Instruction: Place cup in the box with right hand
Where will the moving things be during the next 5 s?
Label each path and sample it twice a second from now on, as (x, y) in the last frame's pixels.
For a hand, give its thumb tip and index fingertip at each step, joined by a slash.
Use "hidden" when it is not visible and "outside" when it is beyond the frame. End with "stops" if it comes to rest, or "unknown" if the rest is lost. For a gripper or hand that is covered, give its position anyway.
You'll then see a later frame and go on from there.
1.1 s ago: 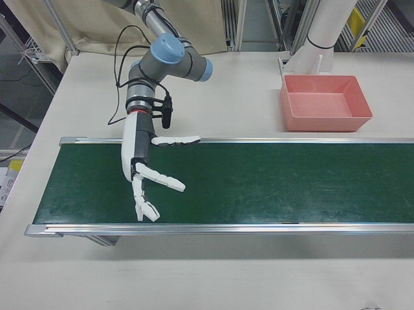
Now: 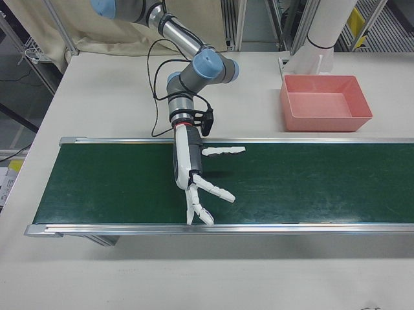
blue plastic cup: hidden hidden hidden hidden (378, 172) (349, 172) (310, 172) (278, 170) (257, 165) (253, 150) (279, 119)
five-fingered robot hand: (245, 149)/(234, 200) (249, 148)/(239, 199) (252, 146)/(245, 198) (258, 148)/(252, 197) (265, 151)/(259, 195) (269, 146)/(266, 192) (271, 145)/(268, 191) (269, 148)/(266, 190) (265, 152)/(259, 186) (267, 139)/(267, 171) (282, 102)/(299, 138)

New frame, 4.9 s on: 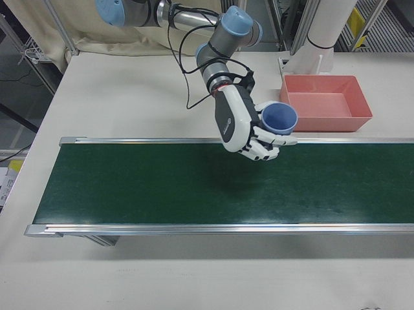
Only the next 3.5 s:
blue plastic cup: (276, 121) (293, 107) (309, 93) (325, 79) (322, 92) (313, 97) (299, 94) (298, 94)
five-fingered robot hand: (279, 104)/(296, 141) (295, 91)/(313, 124) (310, 79)/(329, 106) (326, 66)/(345, 89) (334, 61)/(351, 90) (331, 57)/(345, 89) (319, 54)/(332, 85) (248, 79)/(244, 125)

